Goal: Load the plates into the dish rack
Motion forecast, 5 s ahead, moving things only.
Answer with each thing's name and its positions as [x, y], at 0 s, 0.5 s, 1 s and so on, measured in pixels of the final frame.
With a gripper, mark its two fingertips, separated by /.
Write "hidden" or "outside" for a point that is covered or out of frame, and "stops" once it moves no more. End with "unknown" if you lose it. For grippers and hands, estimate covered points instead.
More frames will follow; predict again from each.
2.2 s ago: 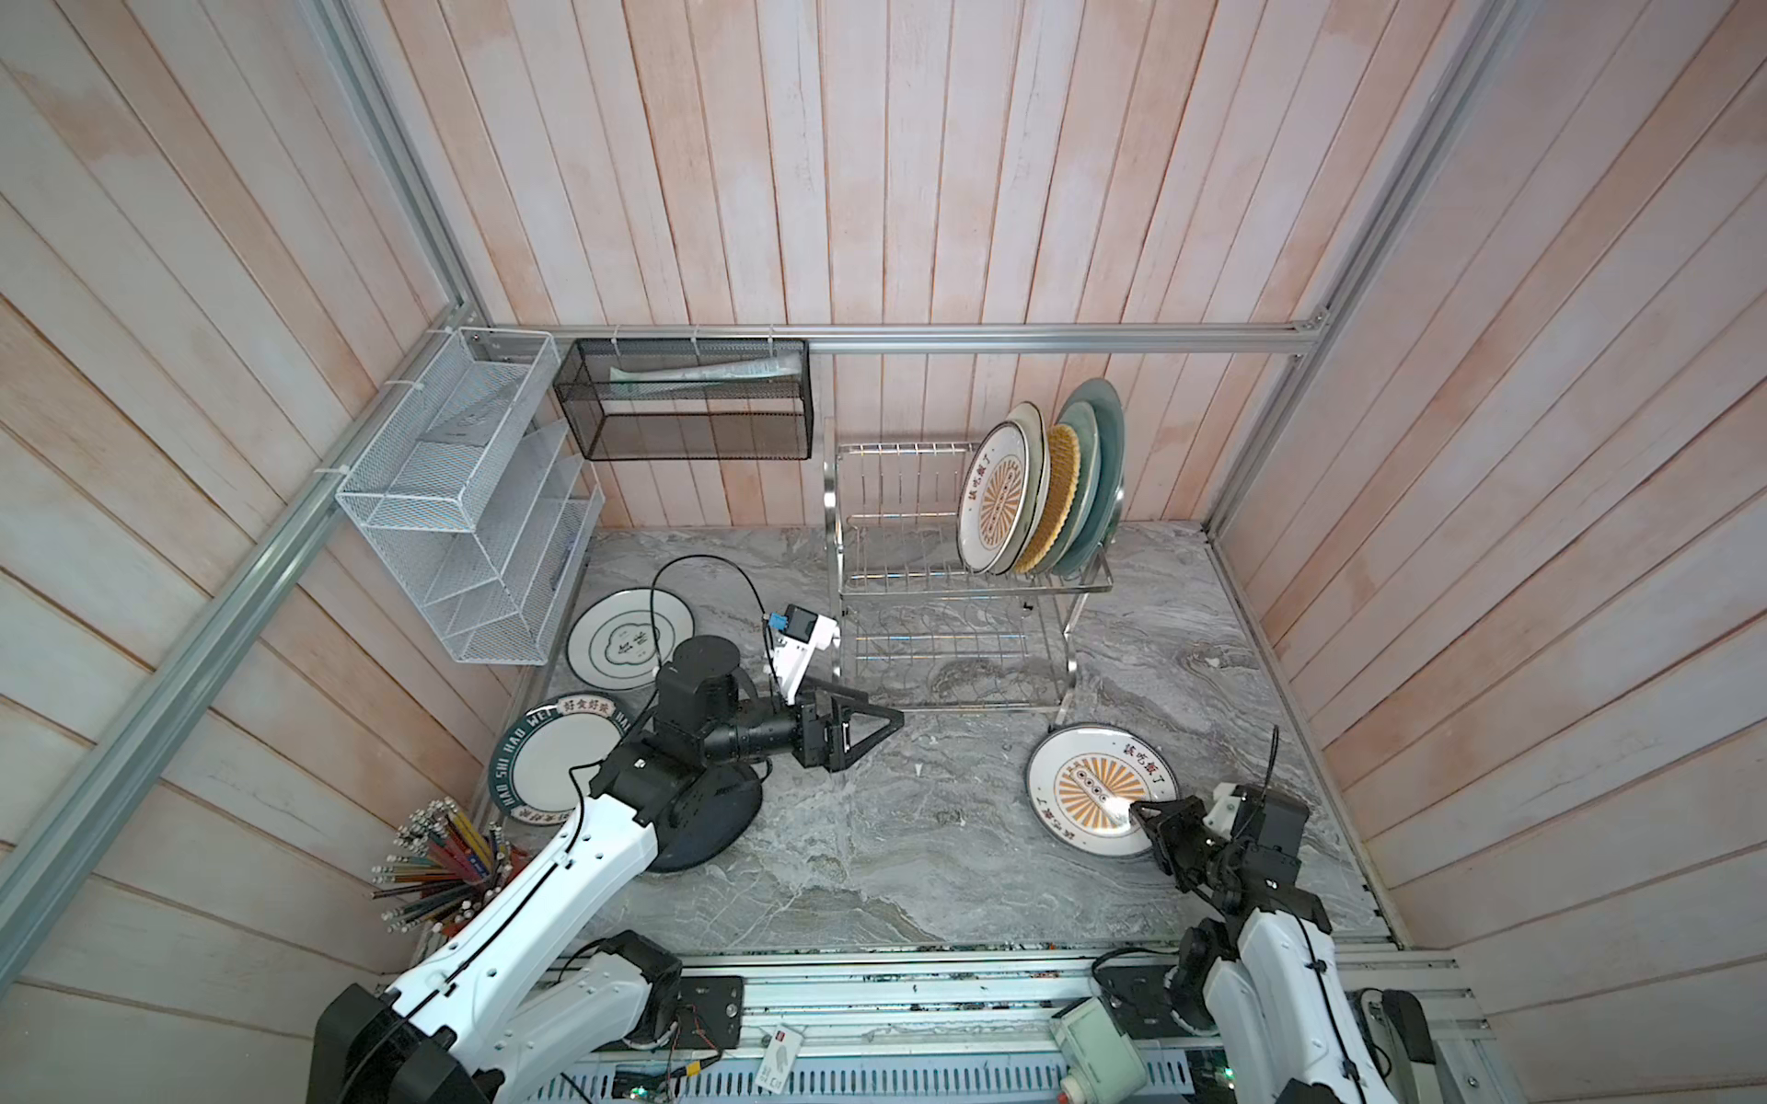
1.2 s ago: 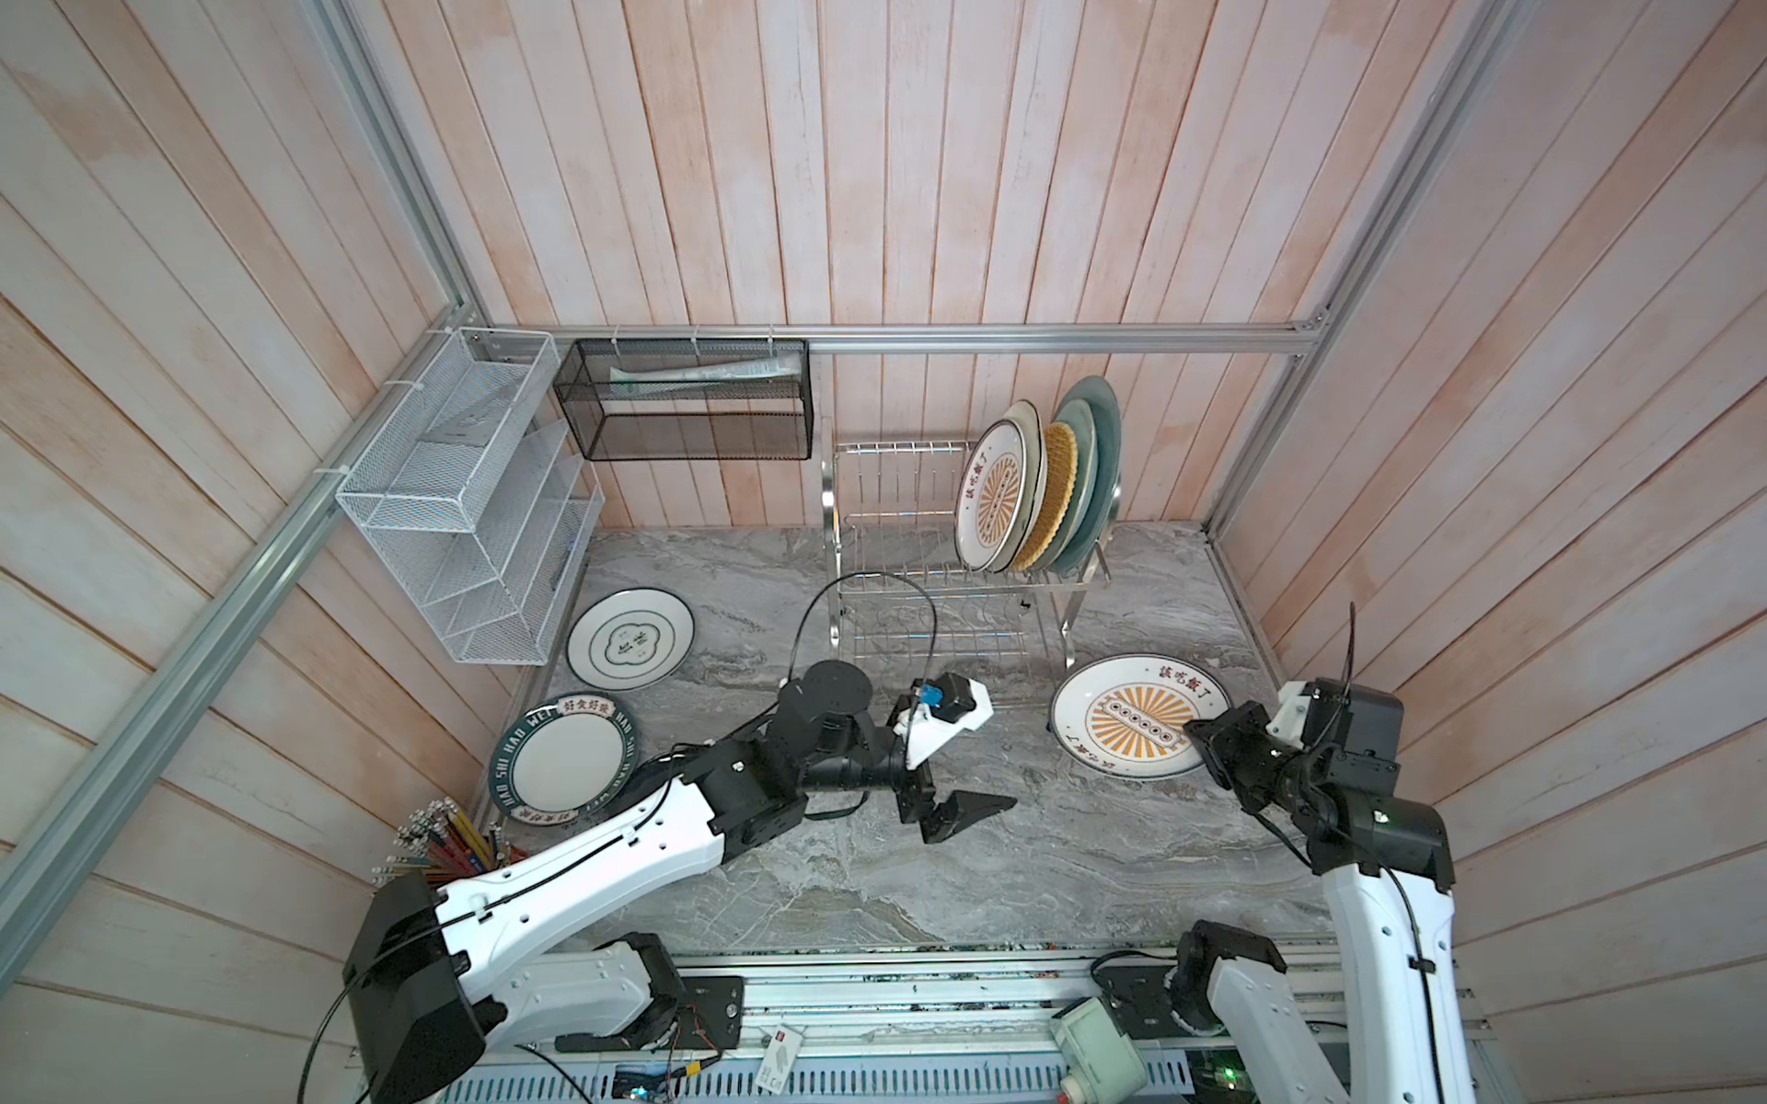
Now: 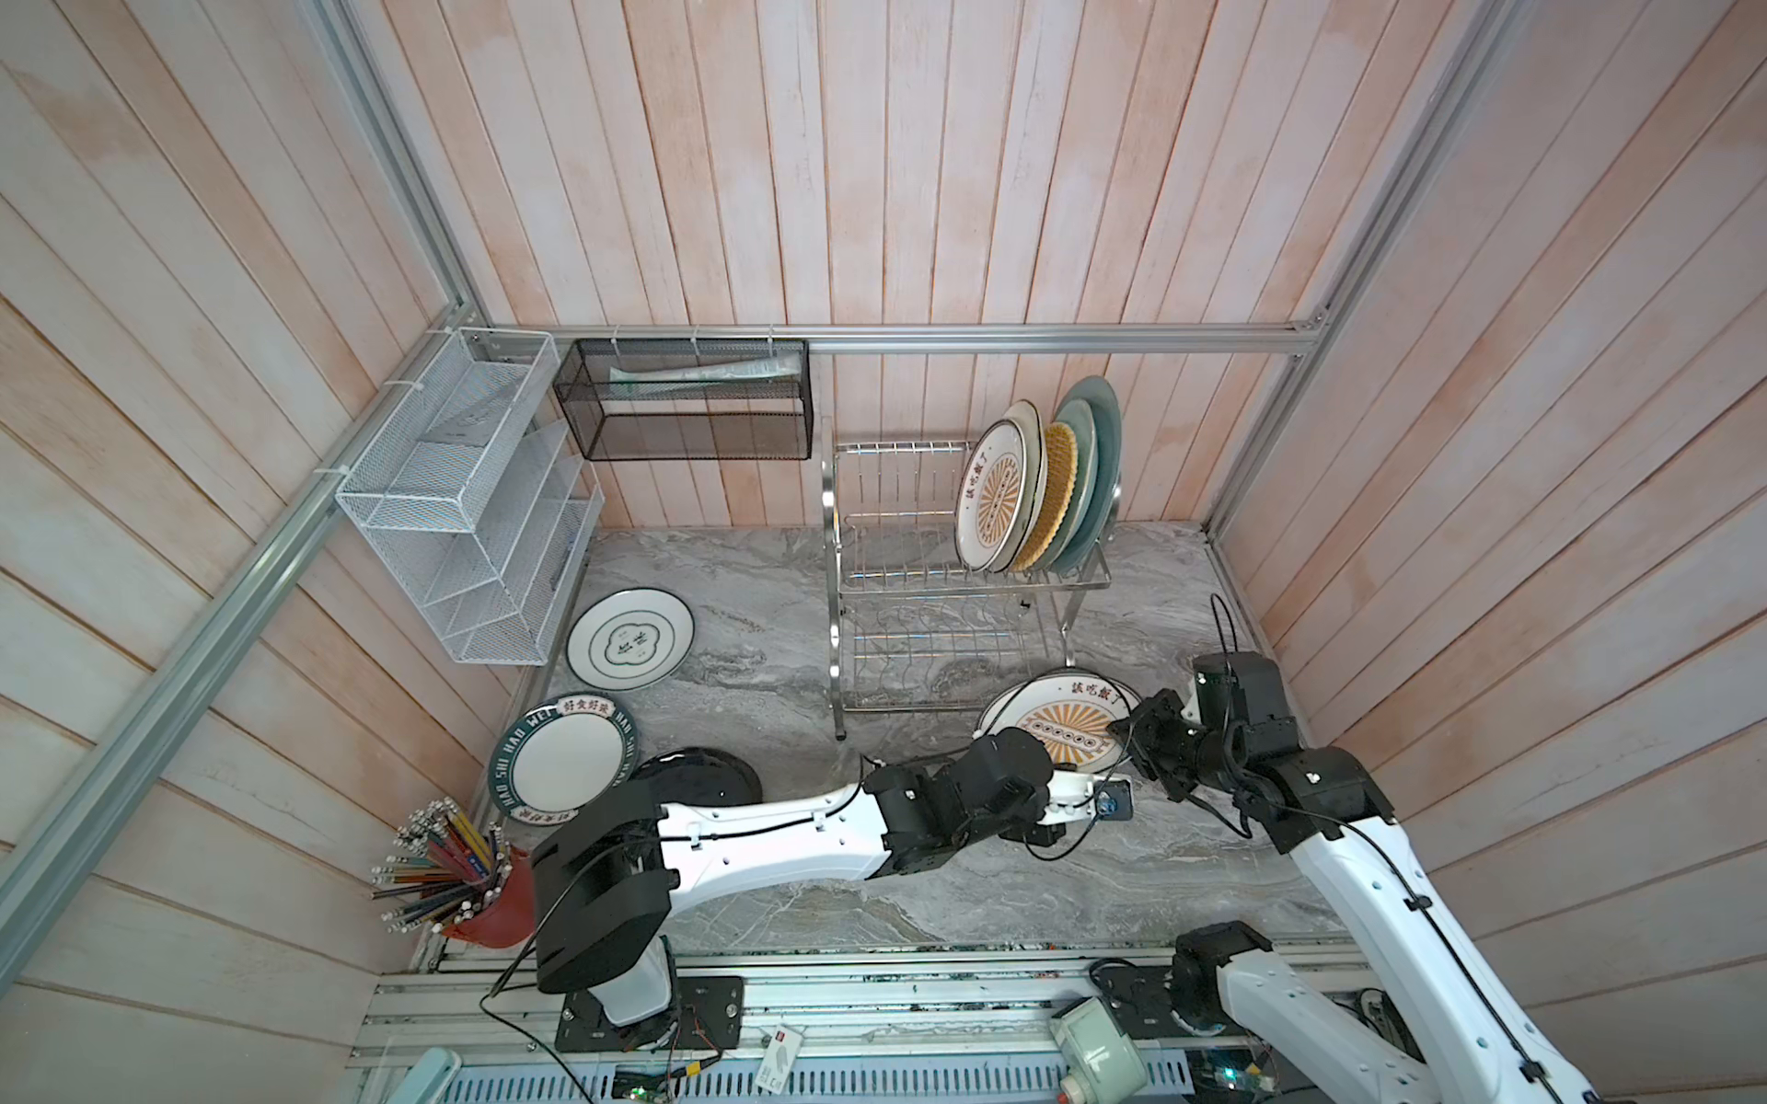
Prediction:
white plate with orange sunburst: [1057, 726] [1029, 757] [1015, 679] [999, 445] [962, 420] [955, 452] [957, 462] [961, 468] [967, 475] stops
robot's left gripper: [1073, 768]/[1073, 771] [1022, 798]/[1023, 804] [981, 732]/[983, 738] [1010, 478]/[1016, 481] [978, 418]/[983, 419] [974, 452]/[978, 452] [972, 456]/[977, 456] [978, 457]/[982, 457] [987, 467]/[992, 467] [989, 482]/[994, 482] [983, 477]/[1019, 481]
robot's right gripper: [1110, 725]/[1114, 731] [1087, 633]/[1131, 676] [1080, 622]/[1126, 652] [1070, 629]/[1113, 646] [1059, 644]/[1101, 657] stops

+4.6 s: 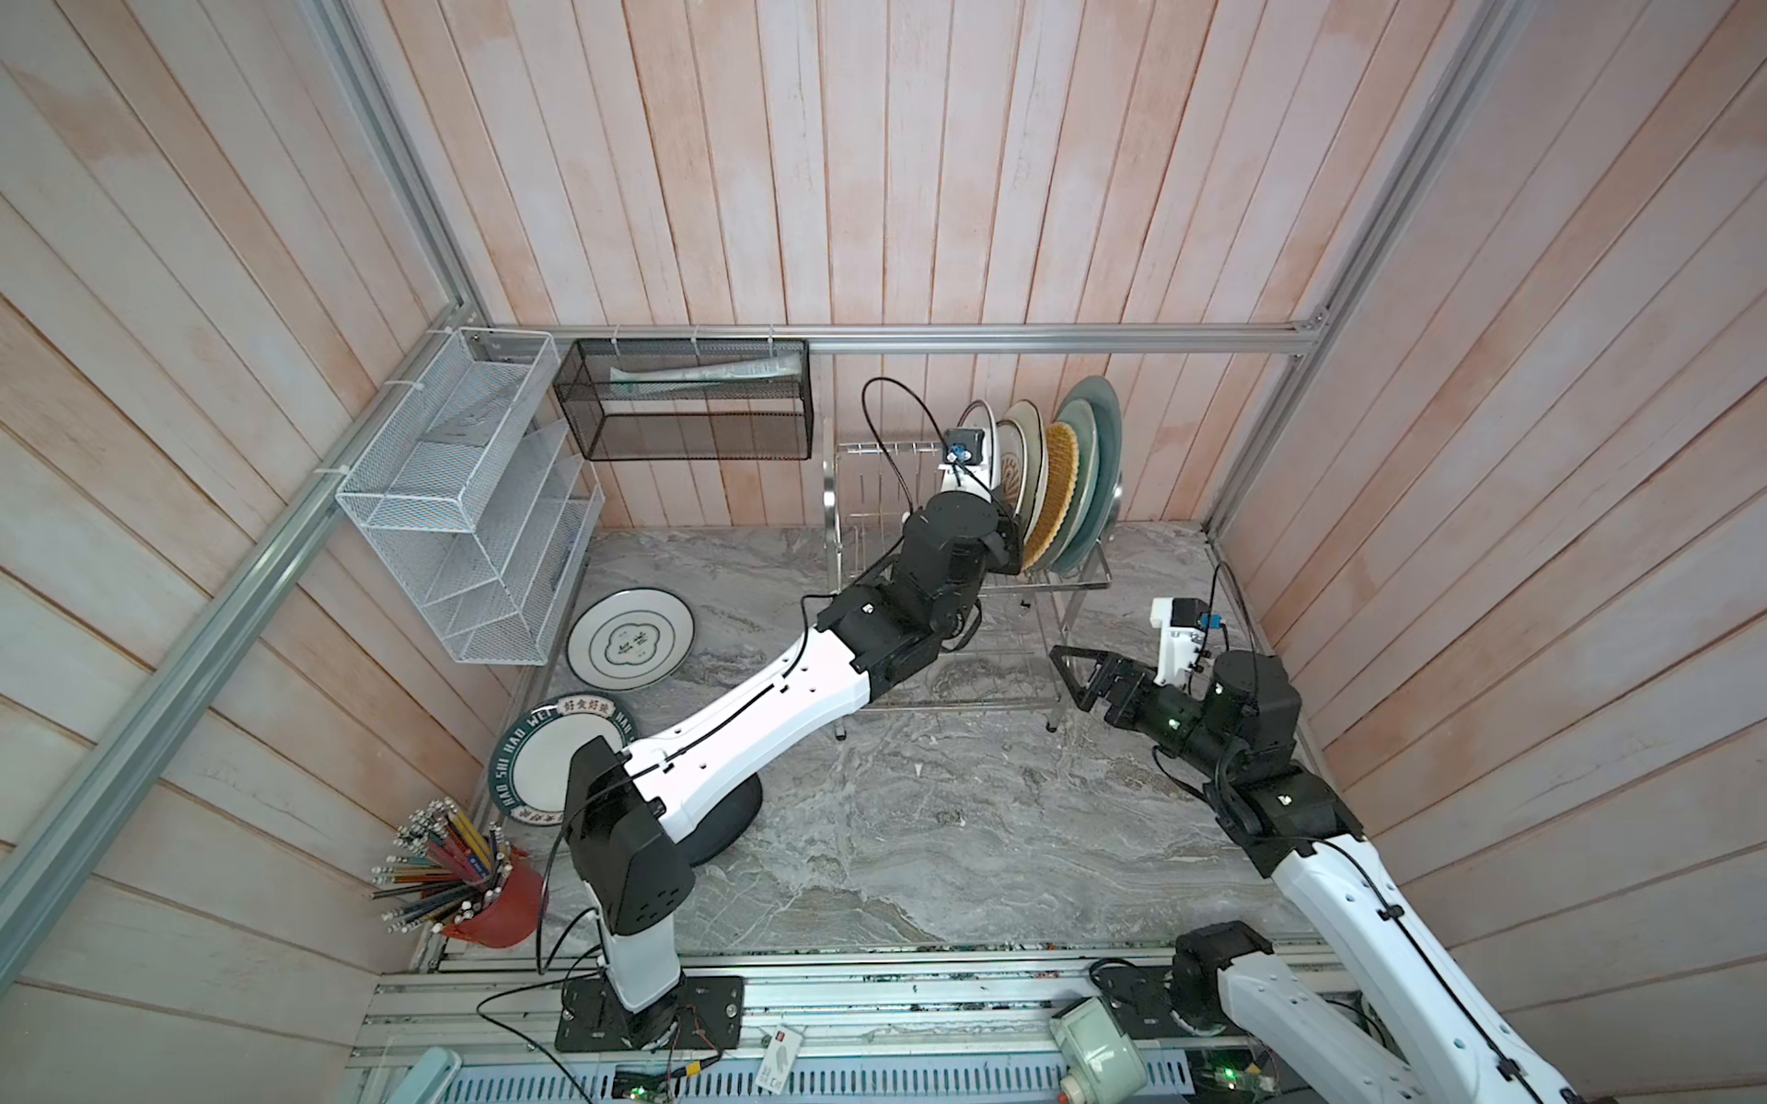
white plate with thin dark rim: [630, 638] [630, 638] [630, 638] [630, 638] [630, 638] [630, 638] [630, 638] [630, 626] [649, 631] [671, 615] [692, 637]
robot's left gripper: [985, 487]/[1003, 488] [981, 457]/[1028, 463] [780, 522]/[849, 523] [698, 685]/[736, 652] [672, 700]/[678, 658] [671, 697]/[667, 658] [651, 685]/[641, 651] [644, 670]/[642, 666] [658, 683]/[657, 680] [674, 664]/[673, 661] [670, 669]/[670, 666]
robot's right gripper: [1054, 651]/[1096, 664] [1056, 652]/[1098, 665] [1054, 651]/[1097, 663] [1000, 666]/[1043, 663] [928, 712]/[971, 693] [920, 715]/[962, 694] [922, 714]/[964, 694] [927, 712]/[972, 693] stops

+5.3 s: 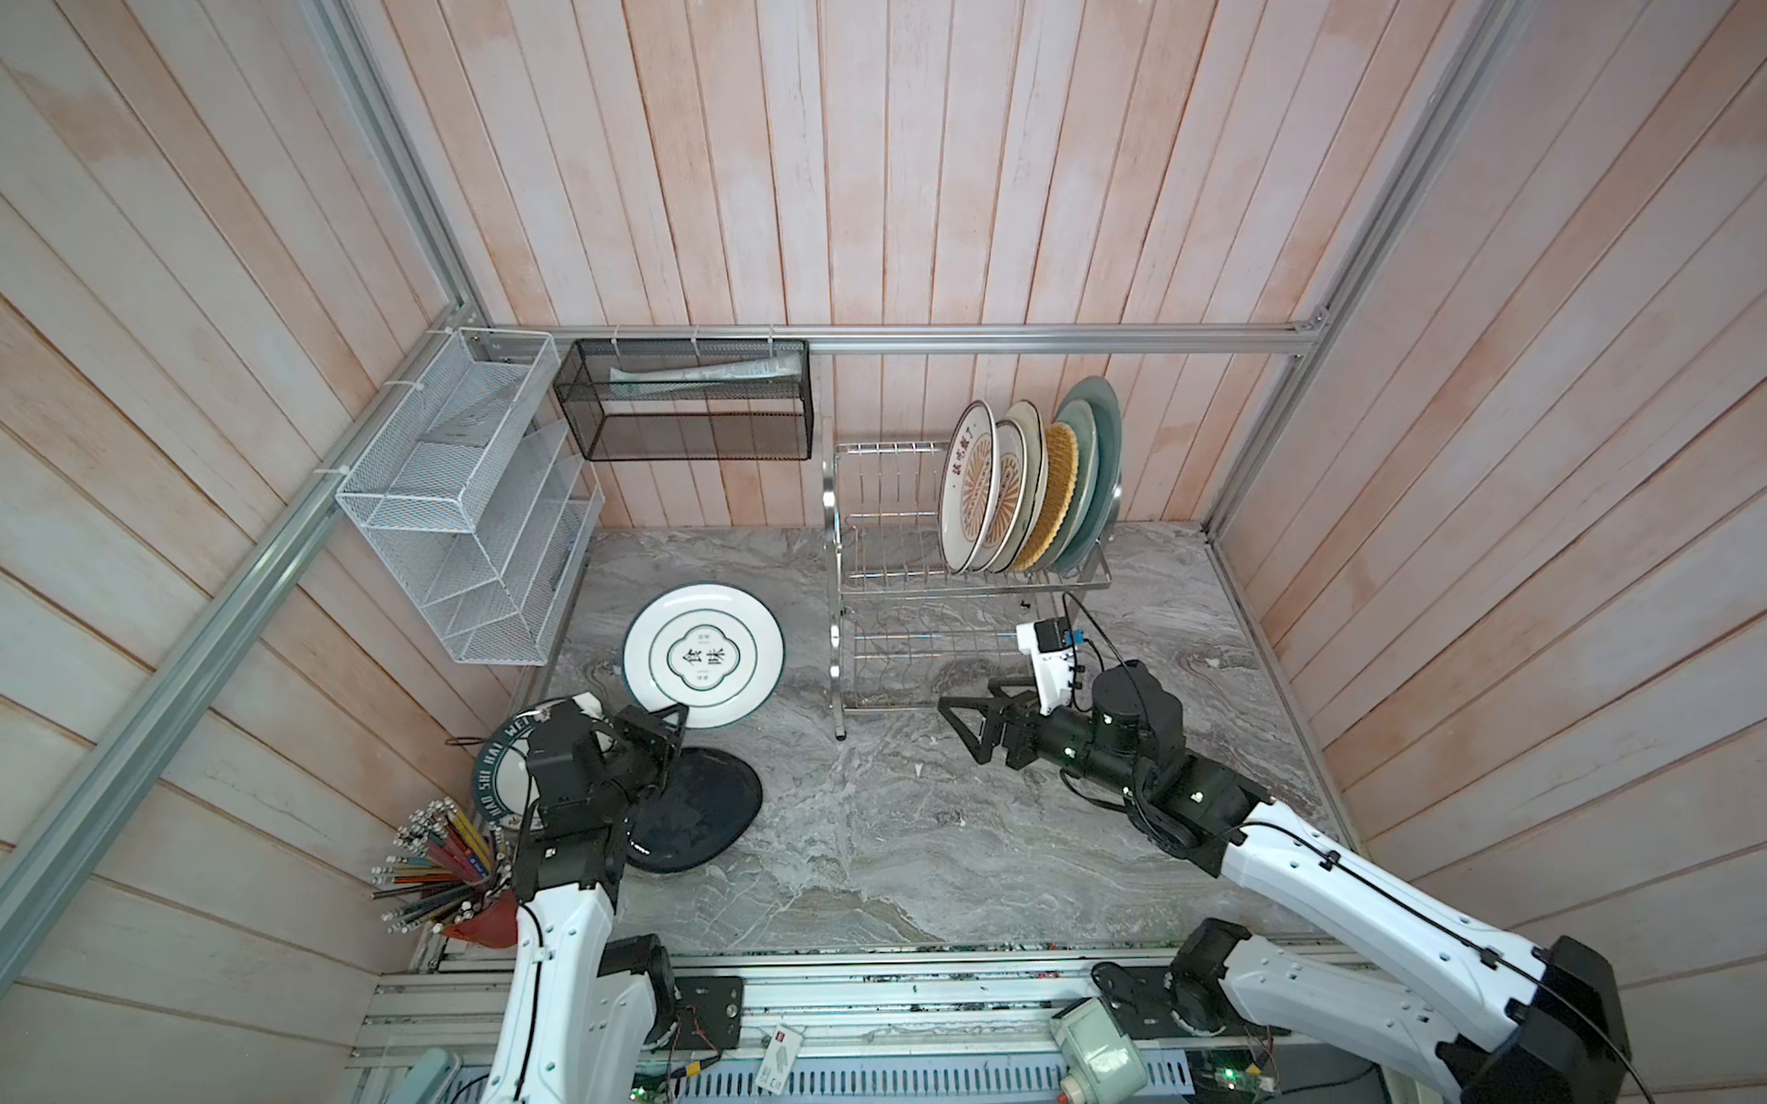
white plate with thin dark rim: [704, 654] [781, 713] [862, 747] [887, 746] [891, 748] [945, 710] [965, 678] [979, 614] [995, 525] [1008, 451] [973, 410]
robot's left gripper: [684, 711]/[685, 708] [735, 757]/[736, 755] [812, 779]/[813, 777] [832, 772]/[833, 771] [832, 769]/[840, 764] [785, 741]/[826, 726] [801, 709]/[856, 709] [837, 679]/[895, 687] [866, 678]/[925, 687] [818, 652]/[885, 659] [743, 680]/[818, 697]
robot's right gripper: [941, 703]/[988, 685] [941, 717]/[984, 699] [929, 721]/[959, 706] [938, 736]/[952, 732] [949, 736]/[951, 736] [1003, 714]/[1006, 714] [1032, 686]/[1035, 685] [1041, 627]/[1044, 626] [1065, 543]/[1069, 543] [1080, 477]/[1085, 478] [1013, 422]/[1021, 424]

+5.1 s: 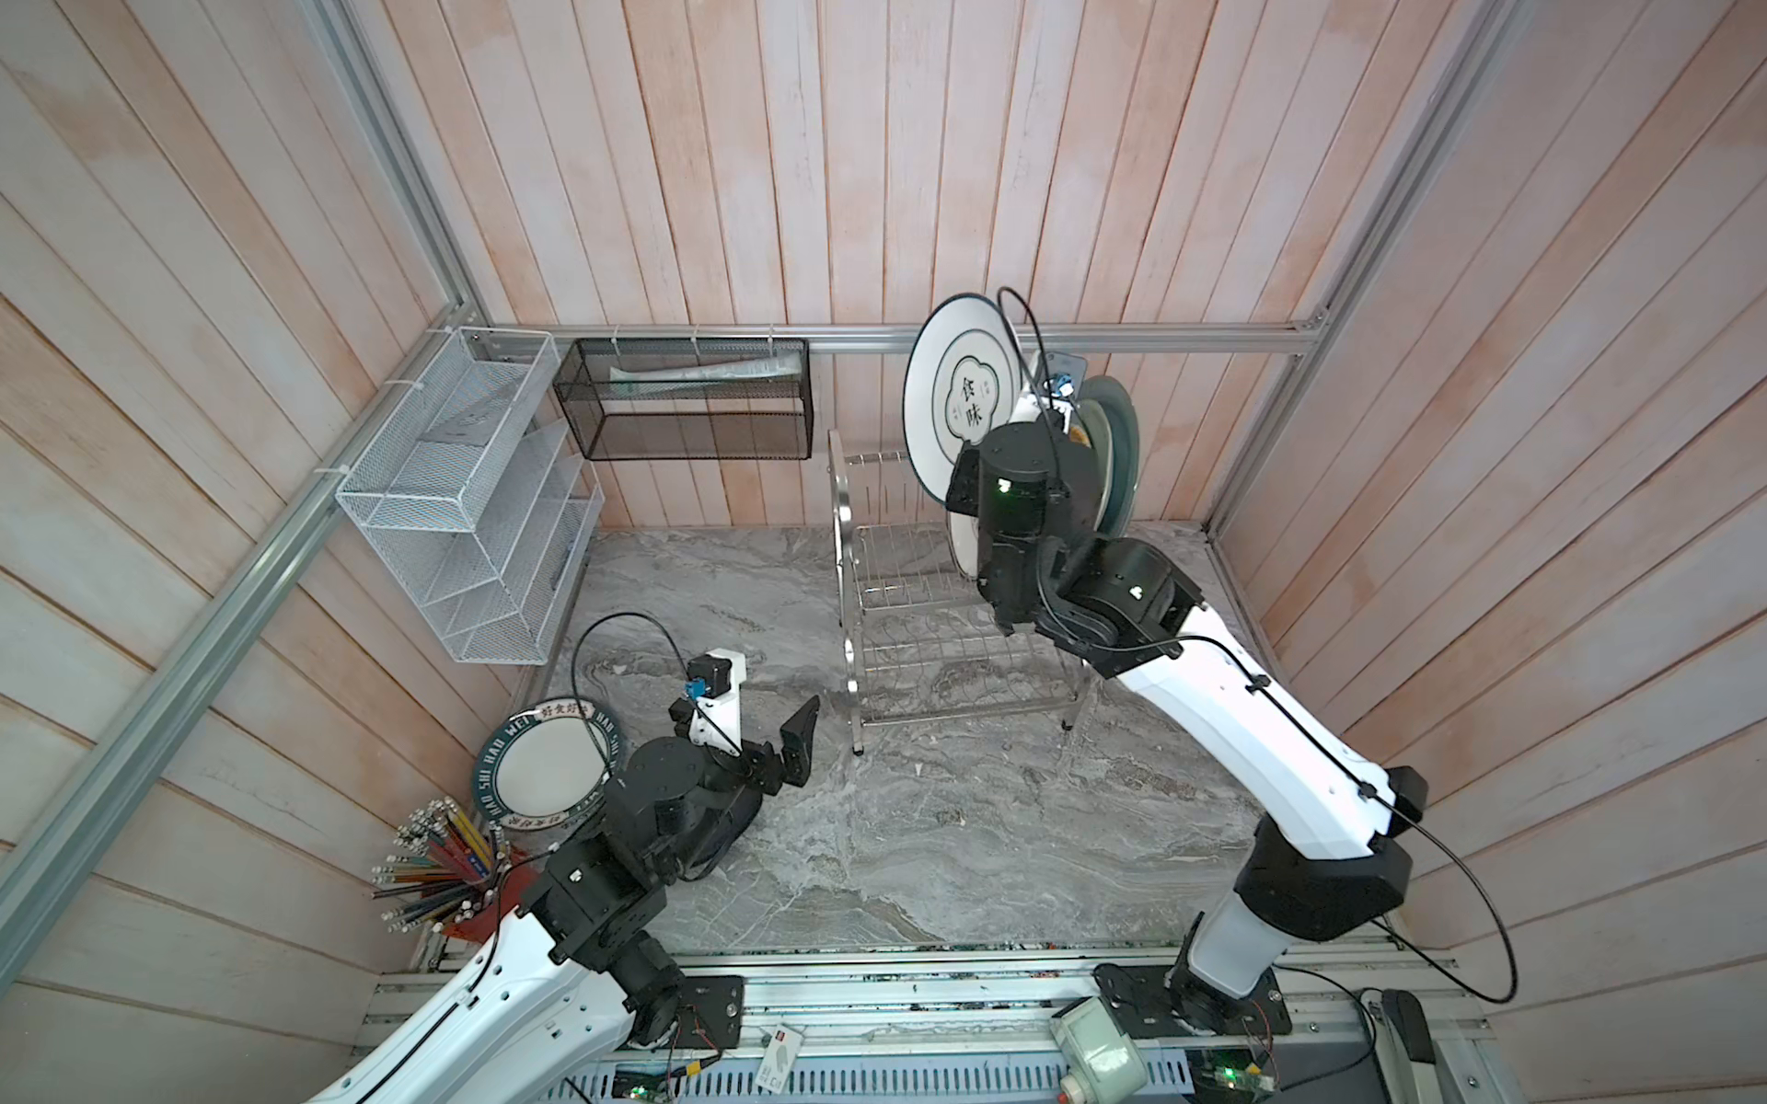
white plate with thin dark rim: [964, 403] [928, 444] [949, 457] [944, 474] [945, 484] [947, 491] stops
robot's left gripper: [741, 683]/[817, 702] [746, 698]/[817, 730] [764, 702]/[828, 753] [771, 704]/[834, 754] [773, 704]/[836, 755] [775, 705]/[838, 755] [777, 705]/[839, 755] [779, 705]/[841, 755] [781, 706]/[843, 755] [771, 710]/[836, 742] [712, 819]/[755, 774]
robot's right gripper: [1005, 426]/[1012, 428] [966, 456]/[972, 457] [981, 464]/[987, 464] [982, 485]/[988, 485] [985, 497]/[992, 497] [986, 505]/[992, 506] [979, 519]/[989, 520] [944, 533]/[994, 528] [940, 513]/[1006, 506] [954, 515]/[1048, 503] [959, 625]/[1045, 595]

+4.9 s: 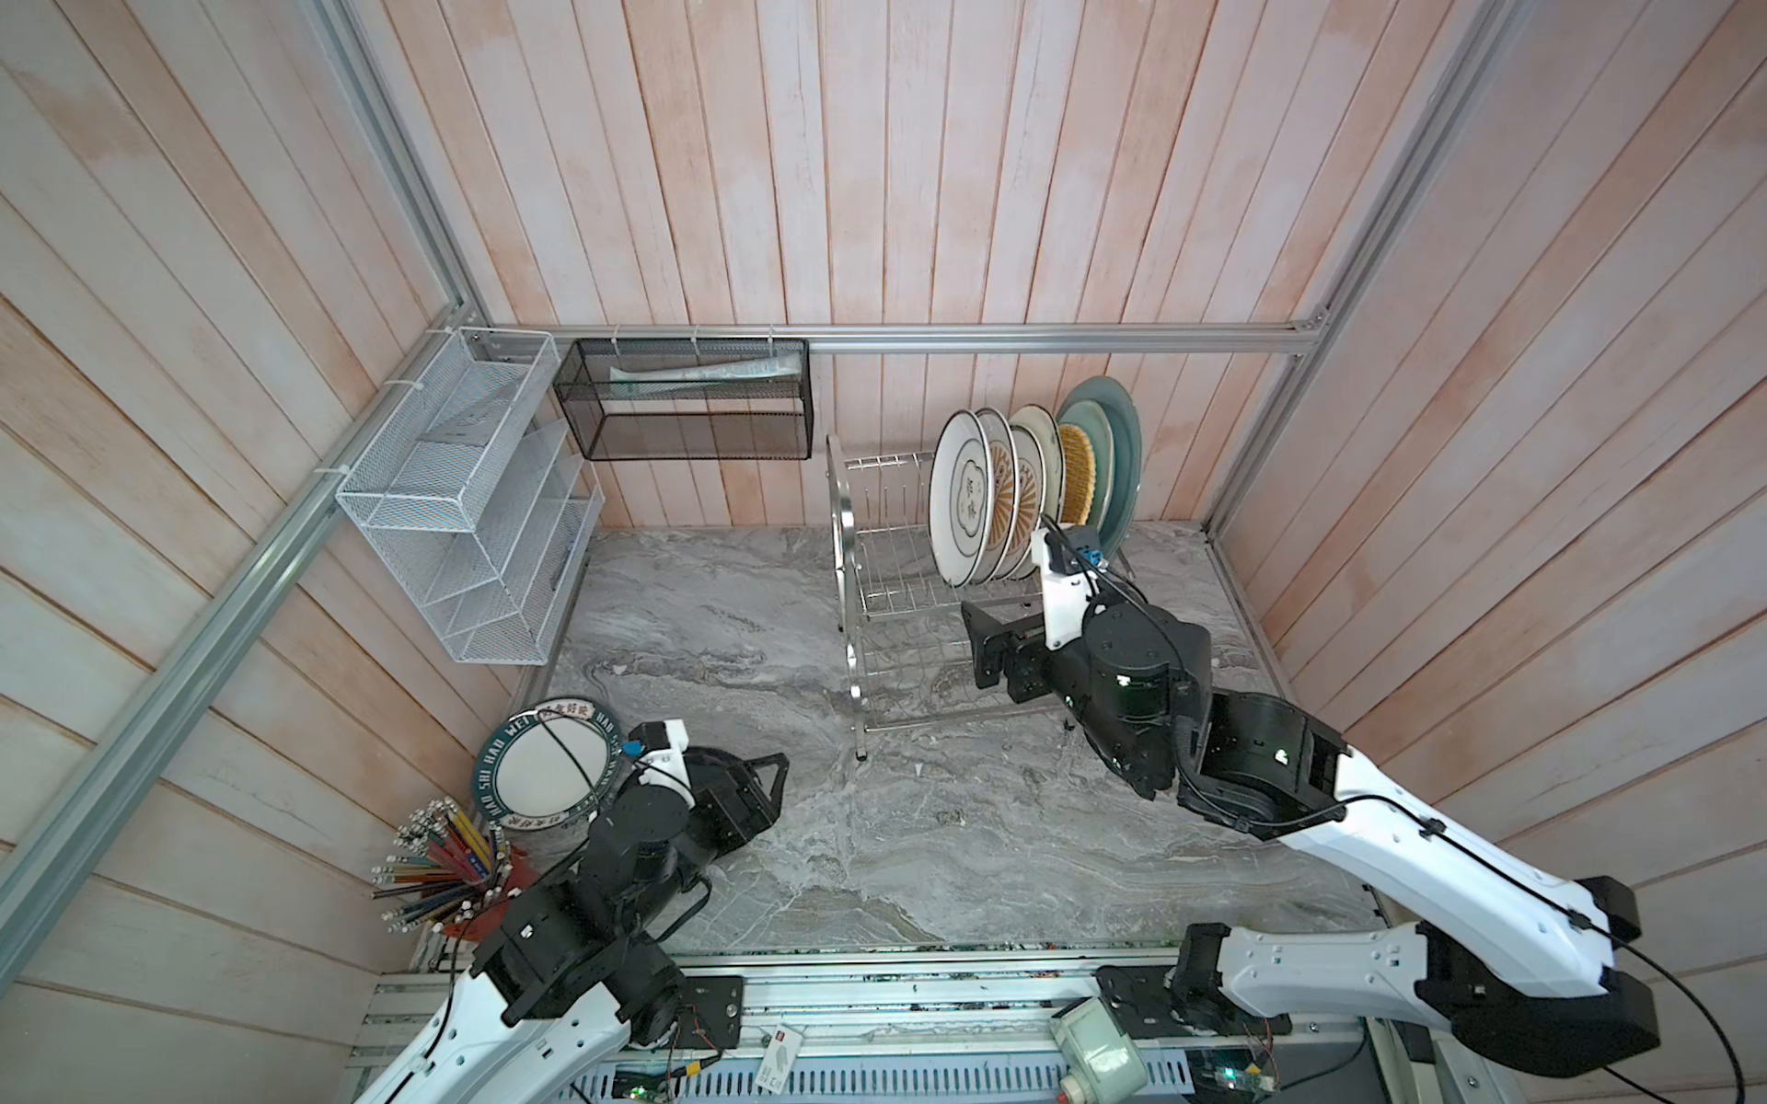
black plate: [685, 809] [685, 809] [685, 809] [684, 797] [682, 754] [682, 730] [682, 729] [682, 729] [682, 728] [688, 726] [711, 726]
robot's left gripper: [733, 791]/[785, 762] [687, 877]/[711, 806] [693, 897]/[715, 822] [703, 865]/[708, 796] [698, 813]/[708, 750] [699, 787]/[710, 727] [671, 801]/[666, 751] [679, 786]/[672, 747] [676, 778]/[675, 774] [672, 776]/[673, 773] [690, 776]/[690, 773]
robot's right gripper: [964, 607]/[1054, 579] [935, 696]/[1008, 658] [912, 735]/[978, 694] [905, 758]/[967, 717] [908, 766]/[969, 726] [909, 771]/[970, 733] [900, 772]/[959, 733] [903, 777]/[961, 738] [917, 775]/[973, 738] stops

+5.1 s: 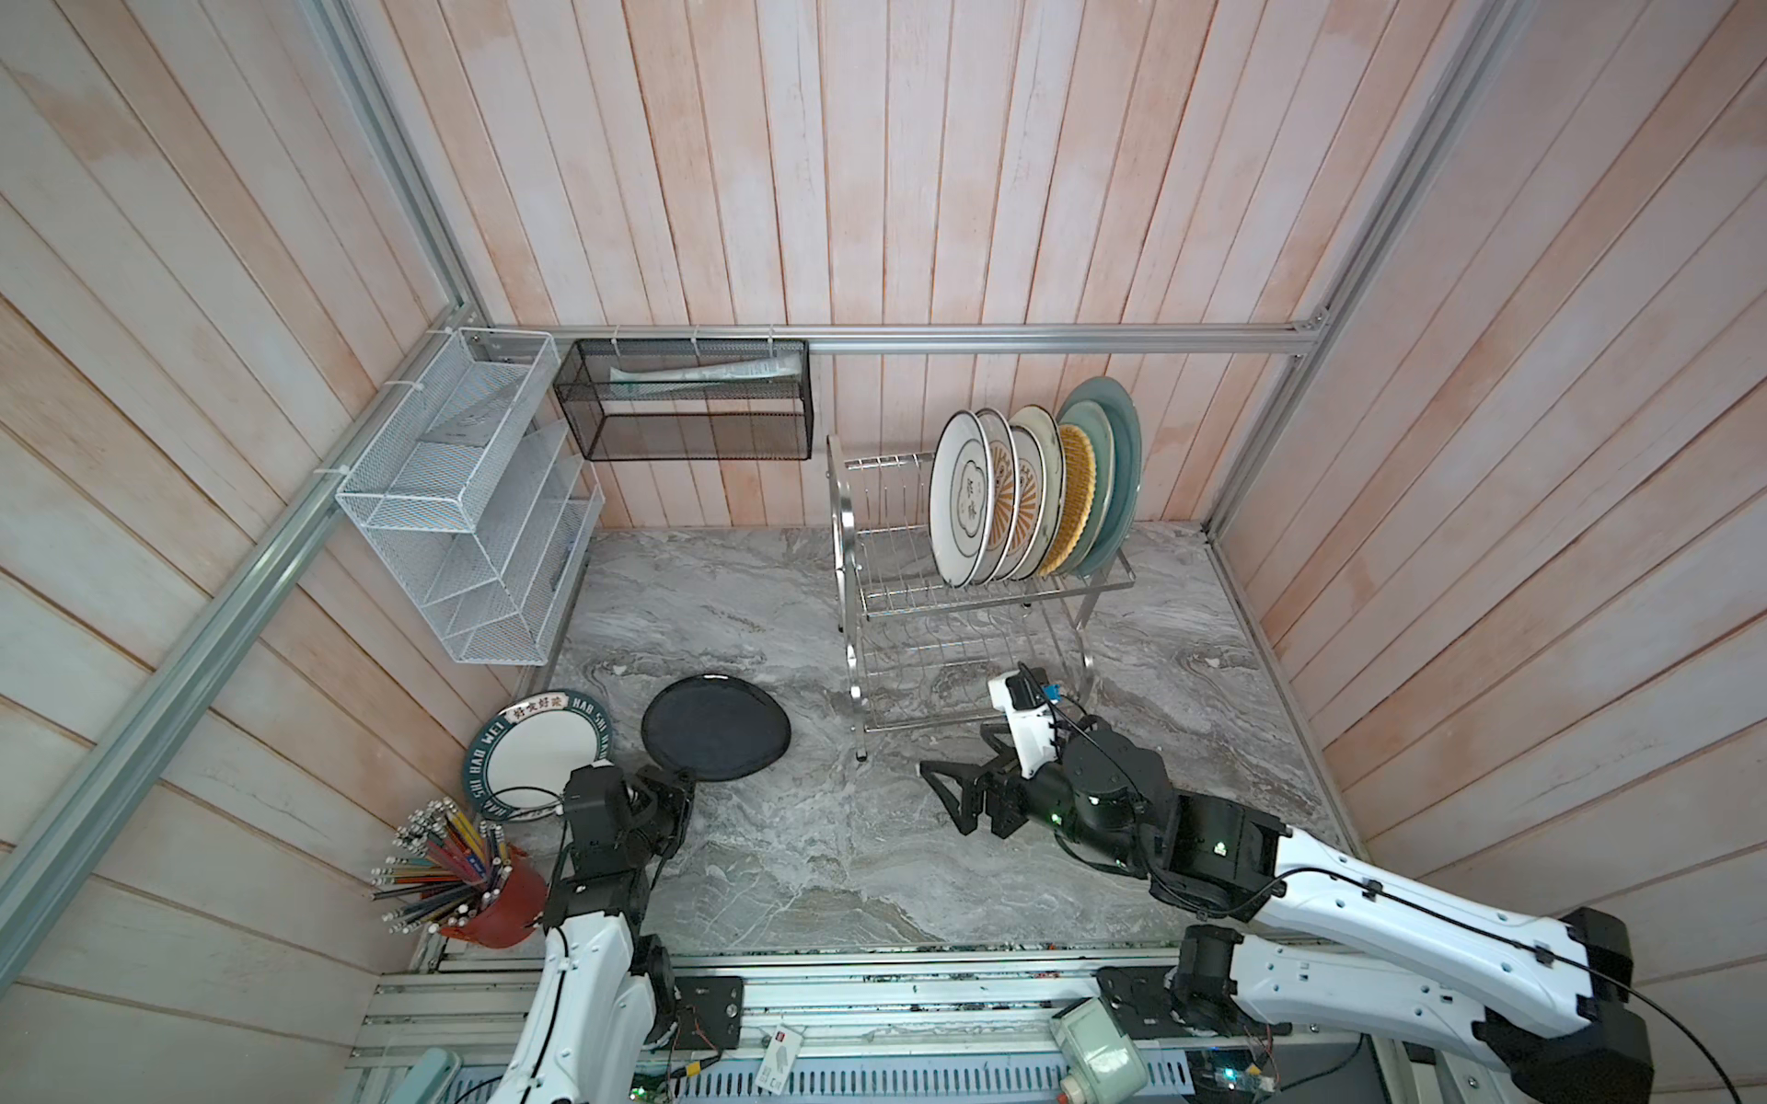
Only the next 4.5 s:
black plate: [715, 726] [722, 707] [742, 698] [777, 707] [797, 717] [802, 721] [808, 735] [806, 714] [803, 660] [872, 502]
robot's left gripper: [692, 773]/[692, 770] [692, 769]/[692, 766] [705, 742]/[705, 739] [733, 752]/[734, 750] [751, 760]/[752, 758] [754, 765]/[755, 764] [750, 768]/[759, 753] [730, 742]/[755, 726] [703, 679]/[742, 712] [699, 689]/[749, 725]
robot's right gripper: [923, 764]/[980, 731] [928, 751]/[983, 723] [931, 739]/[983, 716] [886, 741]/[932, 719] [852, 728]/[883, 715] [851, 726]/[856, 724] [854, 729]/[859, 727] [870, 735]/[875, 733] [853, 642]/[858, 638] [919, 452]/[929, 450]

